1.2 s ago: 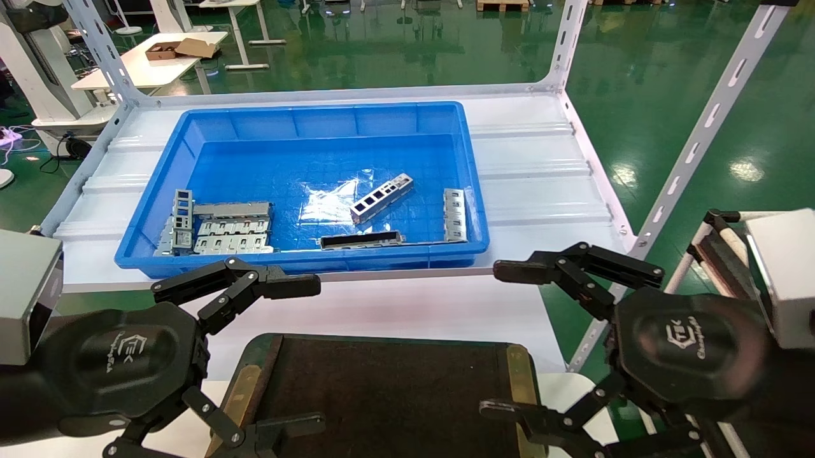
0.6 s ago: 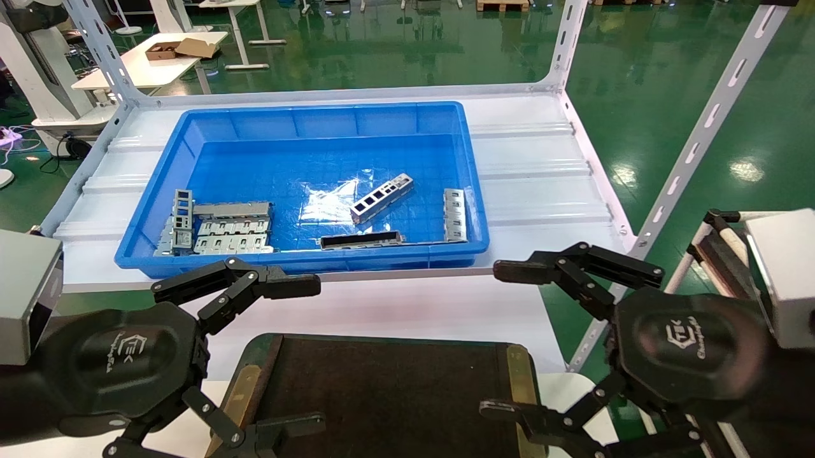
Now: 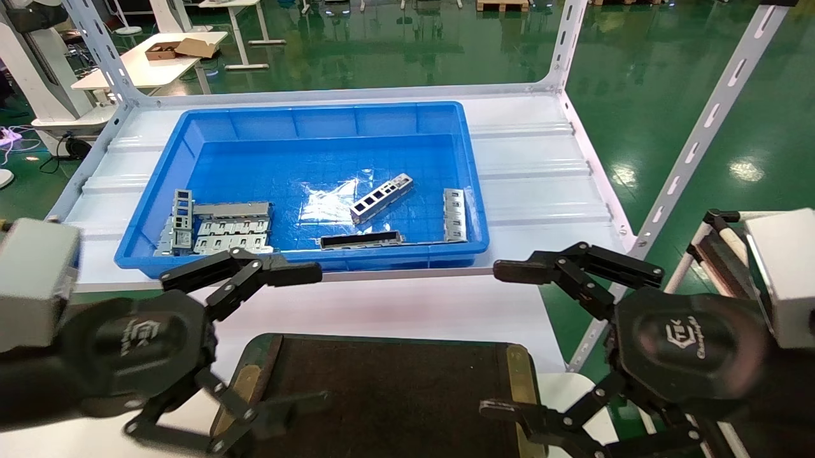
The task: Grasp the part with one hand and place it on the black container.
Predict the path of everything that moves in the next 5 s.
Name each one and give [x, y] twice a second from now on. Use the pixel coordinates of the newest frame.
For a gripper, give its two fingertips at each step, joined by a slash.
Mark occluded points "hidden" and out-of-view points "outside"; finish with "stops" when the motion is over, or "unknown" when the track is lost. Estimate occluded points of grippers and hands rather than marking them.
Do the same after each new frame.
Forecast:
perforated metal bracket: [382, 198] [382, 198] [382, 198] [382, 198] [382, 198] [383, 199] [392, 178] [414, 231] [439, 343] [436, 354] [433, 364]
robot's left gripper: [329, 365]/[320, 273] [371, 265]/[345, 208] [397, 205]/[365, 167] [397, 195]/[363, 166] [388, 202]/[357, 177] [382, 210]/[361, 193] [385, 191]/[376, 184] [414, 165]/[407, 158] [431, 324]/[427, 314] [424, 377]/[417, 371] [429, 366]/[421, 365]
robot's right gripper: [529, 391]/[532, 288] [529, 391]/[532, 288] [529, 391]/[532, 288] [529, 391]/[532, 288] [526, 387]/[529, 290] [515, 368]/[519, 302] [509, 345]/[510, 320] [508, 335]/[509, 329] stops

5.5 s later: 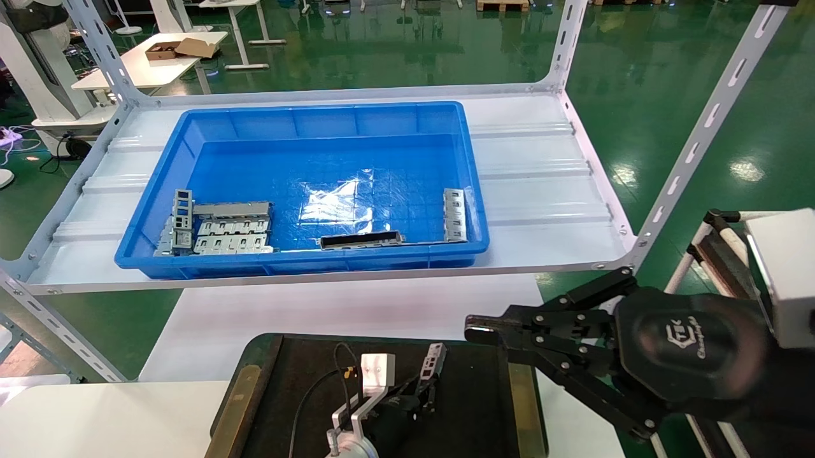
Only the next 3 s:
robot's left gripper: [428, 381]/[419, 380] [417, 390]/[409, 390] [418, 386]/[407, 386] [428, 370]/[404, 370] [416, 361]/[379, 352] [372, 367]/[335, 343] [352, 368]/[320, 328]
robot's right gripper: [508, 335]/[509, 330] [508, 335]/[509, 330] [508, 340]/[510, 324] [512, 360]/[515, 308] [523, 382]/[526, 293] [528, 391]/[532, 288] [529, 391]/[532, 288]

